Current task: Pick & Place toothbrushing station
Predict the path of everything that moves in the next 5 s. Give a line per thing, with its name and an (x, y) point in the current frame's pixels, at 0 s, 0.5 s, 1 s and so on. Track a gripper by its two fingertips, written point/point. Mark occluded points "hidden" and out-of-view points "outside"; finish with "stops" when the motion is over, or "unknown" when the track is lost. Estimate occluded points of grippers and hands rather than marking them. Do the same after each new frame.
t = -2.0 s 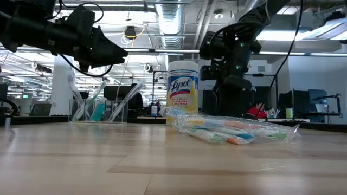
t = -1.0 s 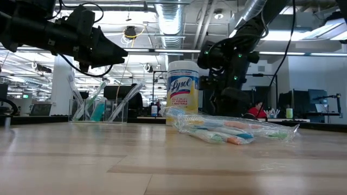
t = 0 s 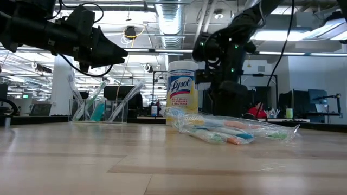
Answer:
small teal mouthwash bottle: hidden (191, 99) (171, 64) (156, 46) (149, 44) (146, 42) (146, 41) (146, 40) (146, 40) (146, 42) (147, 45)
robot's left gripper: (124, 60)/(127, 55) (125, 60)/(127, 54) (126, 59)/(128, 49) (127, 56)/(128, 42) (131, 53)/(130, 37) (132, 56)/(131, 40) (150, 48)/(150, 30) (156, 52)/(156, 34) (153, 48)/(152, 35) (153, 47)/(153, 39) (154, 47)/(153, 40)
robot's right gripper: (213, 123)/(211, 122) (203, 101)/(201, 99) (185, 69)/(182, 67) (172, 51)/(169, 48) (164, 53)/(160, 49) (161, 52)/(158, 47) (162, 52)/(159, 48) (162, 51)/(159, 46) (162, 51)/(159, 46) (163, 52)/(158, 46) (168, 57)/(163, 51)

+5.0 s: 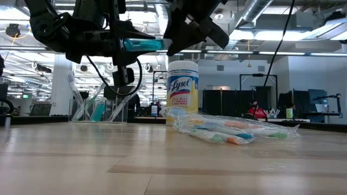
small teal mouthwash bottle: (147, 45) (149, 41) (122, 55) (115, 69) (110, 77) (108, 80) (105, 82) (100, 83) (96, 85) (96, 85) (96, 88)
robot's left gripper: (154, 47)/(153, 40) (155, 43)/(155, 37) (130, 56)/(130, 50) (119, 68)/(120, 64) (113, 77)/(115, 74) (110, 77)/(112, 75) (108, 76)/(111, 74) (98, 80)/(102, 79) (95, 82)/(99, 81) (92, 82)/(96, 81) (96, 83)/(100, 83)
robot's right gripper: (168, 57)/(163, 51) (182, 69)/(178, 64) (181, 73)/(178, 69) (178, 72)/(176, 68) (178, 73)/(176, 69) (178, 74)/(176, 70) (178, 74)/(176, 70) (177, 73)/(175, 70) (174, 71)/(172, 67) stops

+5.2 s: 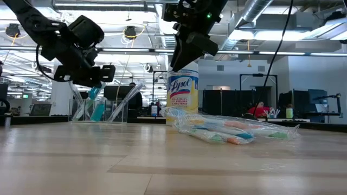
small teal mouthwash bottle: (97, 89) (97, 90) (97, 90) (97, 94) (96, 109) stops
small teal mouthwash bottle: (99, 110) (99, 110) (99, 110) (100, 110) (107, 109) stops
robot's left gripper: (95, 86)/(99, 86) (98, 87)/(102, 87) (96, 86)/(102, 87) (96, 86)/(102, 86) (95, 86)/(102, 86) (97, 86)/(104, 86) (111, 75)/(116, 75) (119, 67)/(124, 65) (124, 63)/(127, 60) (124, 60)/(126, 57) (124, 58)/(126, 54)
robot's right gripper: (174, 71)/(172, 68) (174, 71)/(172, 68) (174, 71)/(172, 68) (174, 71)/(172, 68) (174, 72)/(172, 68) (174, 72)/(172, 68) (175, 74)/(172, 72) (190, 84)/(186, 85) (190, 100)/(186, 100) (188, 108)/(184, 108) (189, 124)/(186, 123)

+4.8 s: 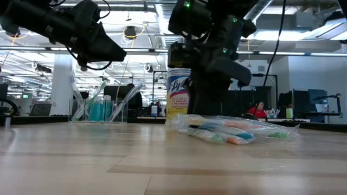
wrapped blue toothbrush: (208, 123) (207, 123) (204, 108) (186, 79) (169, 50) (159, 33) (154, 23) (149, 13) stops
robot's left gripper: (124, 59)/(126, 55) (124, 58)/(126, 54) (124, 58)/(126, 55) (124, 58)/(126, 55) (124, 59)/(126, 55) (125, 54)/(127, 51) (130, 31)/(132, 28) (134, 1)/outside outside outside outside
robot's right gripper: (191, 128)/(187, 127) (188, 124)/(187, 124) (181, 108)/(181, 108) (158, 84)/(158, 84) (146, 34)/(146, 34) (140, 6)/(140, 6) outside outside outside outside outside

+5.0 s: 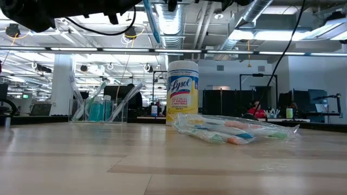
wrapped blue toothbrush: (150, 11) (139, 22) (126, 37) (121, 55) (117, 65) (116, 81) (116, 89) (116, 95) (116, 96) stops
robot's left gripper: outside (141, 9)/(141, 8) (128, 28)/(128, 28) (123, 48)/(124, 48) (120, 56)/(120, 56) (119, 71)/(120, 71) (119, 80)/(120, 80) (119, 84)/(120, 84) (120, 84)/(122, 85) (117, 88)/(121, 88) (114, 86)/(121, 87)
robot's right gripper: outside outside outside outside outside outside outside outside outside outside outside/(137, 1)

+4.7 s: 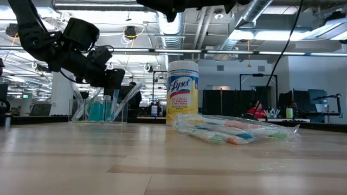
wrapped blue toothbrush: (115, 97) (119, 98) (122, 99) stops
wrapped blue and white toothbrush: (218, 128) (218, 128) (218, 128) (218, 128) (218, 128) (217, 126) (217, 126) (213, 126) (200, 117) (185, 104) (174, 86)
wrapped green toothbrush: (202, 134) (202, 134) (202, 134) (202, 134) (202, 134) (198, 131) (191, 132) (187, 133) stops
wrapped orange toothbrush: (228, 123) (228, 123) (228, 123) (228, 123) (228, 123) (235, 124) (246, 127) (251, 128) (242, 124) (240, 125) (240, 126)
robot's left gripper: (115, 86)/(120, 87) (114, 84)/(122, 85) (126, 69)/(132, 67) (134, 62)/(138, 59) (135, 58)/(137, 54) (135, 57)/(137, 52) (135, 58)/(137, 53) (135, 58)/(137, 53) (135, 58)/(137, 52) (136, 57)/(136, 50) (136, 56)/(136, 49)
robot's right gripper: outside outside/(137, 2) (154, 37)/(154, 39) (186, 62)/(184, 64) (193, 96)/(193, 97) (193, 120)/(193, 120) (191, 129)/(191, 129) (191, 121)/(191, 121) (177, 106)/(177, 106) (163, 88)/(163, 88) (162, 73)/(162, 73)

